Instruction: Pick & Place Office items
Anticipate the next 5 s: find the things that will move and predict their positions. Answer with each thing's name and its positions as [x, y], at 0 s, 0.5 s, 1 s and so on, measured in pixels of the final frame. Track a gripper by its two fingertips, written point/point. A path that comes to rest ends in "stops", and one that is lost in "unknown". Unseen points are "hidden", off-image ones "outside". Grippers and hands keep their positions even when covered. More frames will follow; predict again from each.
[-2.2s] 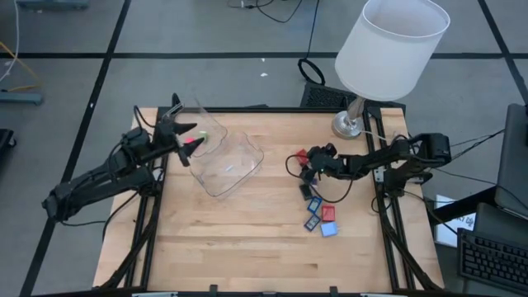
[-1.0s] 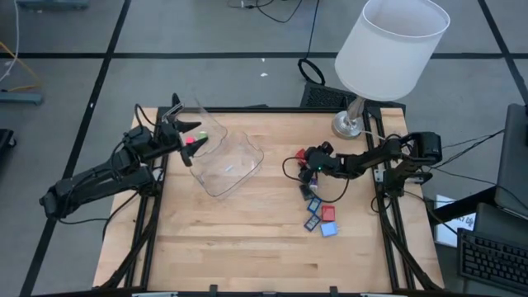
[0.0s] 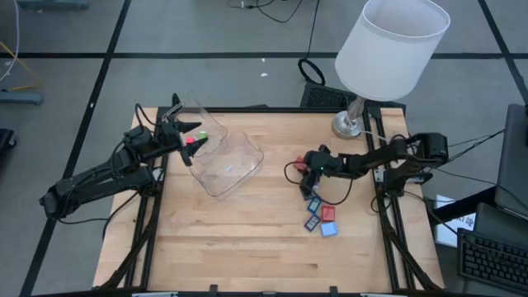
red stamp block: [302, 163] [298, 161] [295, 166] [293, 176] [293, 188] [293, 191] [290, 175] [290, 161] [288, 156] stops
robot's left gripper: [202, 124]/[208, 138] [205, 126]/[212, 139] [206, 125]/[212, 139] [207, 126]/[212, 140] [207, 126]/[212, 140] [207, 126]/[212, 140] [218, 133]/[220, 142] [239, 141]/[240, 147] [267, 147]/[270, 156] [283, 152]/[287, 162] [288, 152]/[291, 162]
robot's right gripper: [297, 169]/[302, 160] [293, 166]/[298, 156] [292, 171]/[295, 161] [289, 182]/[289, 172] [291, 195]/[288, 184] [293, 200]/[289, 189] [288, 183]/[288, 171] [287, 159]/[292, 147] stops

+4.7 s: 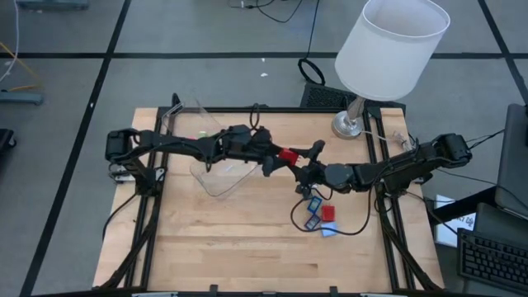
red stamp block: [288, 157] [288, 157] [289, 157] [289, 157] [289, 158] [289, 158] [289, 158] [289, 158] [289, 158] [287, 155] [274, 147]
robot's left gripper: [287, 151]/[291, 161] [287, 152]/[291, 162] [288, 153]/[291, 161] [288, 153]/[290, 158] [288, 152]/[291, 159] [288, 153]/[290, 158] [288, 154]/[290, 160] [288, 154]/[290, 160] [288, 154]/[289, 159] [288, 154]/[289, 159] [275, 141]/[276, 146]
robot's right gripper: [285, 161]/[290, 149] [285, 161]/[290, 150] [285, 161]/[290, 150] [286, 161]/[290, 150] [286, 161]/[290, 150] [286, 161]/[290, 150] [286, 161]/[290, 150] [286, 161]/[290, 150] [286, 161]/[290, 150] [285, 162]/[290, 149] [288, 157]/[298, 141]

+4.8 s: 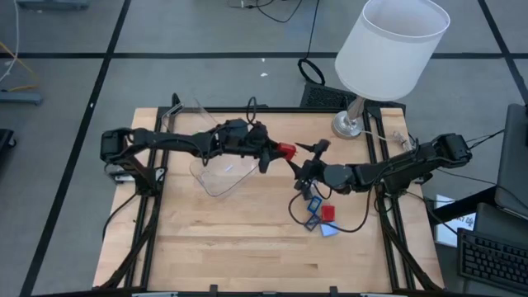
red stamp block: [285, 151] [256, 141] [226, 131] [199, 125] [186, 126] [181, 126] [185, 126] stops
robot's left gripper: [284, 148]/[286, 153] [259, 135]/[261, 141] [231, 129]/[235, 133] [194, 123]/[200, 125] [184, 126]/[189, 127] [180, 126]/[186, 126] [179, 126]/[188, 126] [179, 127]/[189, 126] [196, 128]/[203, 130] [205, 139]/[207, 143] [194, 144]/[195, 148]
robot's right gripper: [287, 159]/[296, 143] [290, 162]/[299, 146] [293, 165]/[301, 148] [293, 165]/[301, 149] [293, 163]/[302, 147] [293, 163]/[302, 147] [293, 163]/[302, 147] [293, 162]/[301, 146] [295, 199]/[295, 180] [320, 221]/[319, 203] [327, 233]/[327, 220]

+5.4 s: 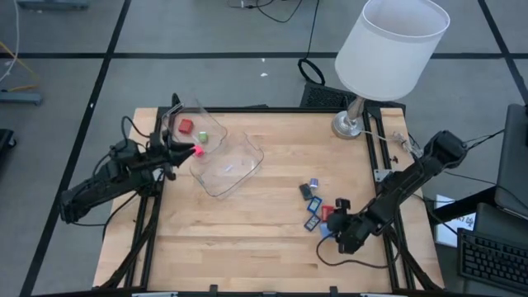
light blue stamp block: [328, 229] [324, 230] [325, 229] [324, 228] [324, 226] [316, 220] [304, 211] [294, 202] [288, 190] [286, 174] [285, 164]
robot's left gripper: [194, 145]/[195, 150] [197, 148]/[198, 153] [197, 148]/[198, 152] [197, 148]/[198, 152] [197, 148]/[198, 152] [198, 148]/[198, 152] [208, 155]/[208, 159] [219, 159]/[219, 163] [223, 155]/[223, 159] [222, 150]/[223, 154] [232, 154]/[233, 160]
robot's right gripper: [329, 235]/[329, 224] [327, 235]/[327, 222] [325, 236]/[325, 221] [325, 234]/[324, 223] [323, 234]/[322, 223] [315, 226]/[316, 214] [302, 217]/[302, 204] [292, 208]/[292, 195] [286, 195]/[287, 182] [285, 178]/[286, 166] [283, 166]/[285, 156]

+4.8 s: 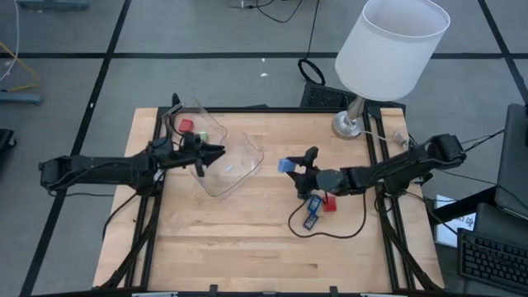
light blue stamp block: [286, 165] [282, 163] [282, 164] [282, 165] [282, 165] [282, 165] [282, 165] [280, 161] [278, 154] [261, 146] [236, 137]
robot's left gripper: [225, 148]/[226, 152] [245, 157]/[248, 166] [273, 161]/[276, 173] [280, 161]/[284, 171] [280, 159]/[284, 168] [280, 160]/[283, 167] [279, 160]/[283, 168] [279, 161]/[283, 167] [279, 160]/[282, 165] [257, 139]/[261, 144] [233, 134]/[238, 138]
robot's right gripper: [285, 168]/[287, 158] [280, 166]/[282, 157] [280, 168]/[282, 158] [280, 169]/[283, 159] [280, 169]/[283, 159] [280, 169]/[283, 159] [280, 169]/[283, 159] [280, 169]/[283, 159] [279, 170]/[284, 157] [285, 168]/[292, 154] [291, 170]/[298, 156]

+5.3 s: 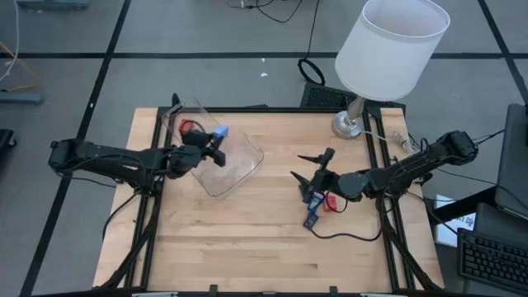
red stamp block: [186, 126] [186, 126] [186, 126] [186, 125] hidden hidden hidden [198, 124] [204, 125] [210, 127] [210, 127]
light blue stamp block: [220, 132] [198, 124] [193, 122] [192, 121] [192, 121] [192, 121] [193, 123] hidden hidden [210, 140] [210, 140]
clear plastic container: [195, 129] [195, 129] [195, 129] [195, 129] [195, 129] [195, 129] [195, 129] [202, 132] [203, 135] stops
clear plastic lid: [227, 164] [227, 164] [227, 164] [227, 164] [227, 164] [227, 164] [227, 164] [232, 170] [239, 178] [243, 185] [238, 185]
small green stamp: hidden hidden hidden hidden hidden hidden hidden [214, 146] [216, 152] [219, 158] [218, 158]
robot's left gripper: [217, 133]/[222, 136] [195, 127]/[200, 128] [190, 124]/[196, 124] [191, 123]/[197, 122] [193, 125]/[199, 123] [193, 125]/[199, 124] [193, 125]/[201, 124] [204, 124]/[212, 125] [196, 119]/[201, 120] [203, 121]/[206, 122] [205, 123]/[205, 123]
robot's right gripper: [291, 170]/[298, 156] [291, 170]/[298, 156] [291, 170]/[298, 156] [289, 170]/[296, 155] [289, 170]/[296, 155] [289, 170]/[296, 156] [289, 170]/[296, 156] [289, 171]/[296, 156] [289, 171]/[296, 156] [284, 203]/[284, 187] [269, 214]/[269, 202]

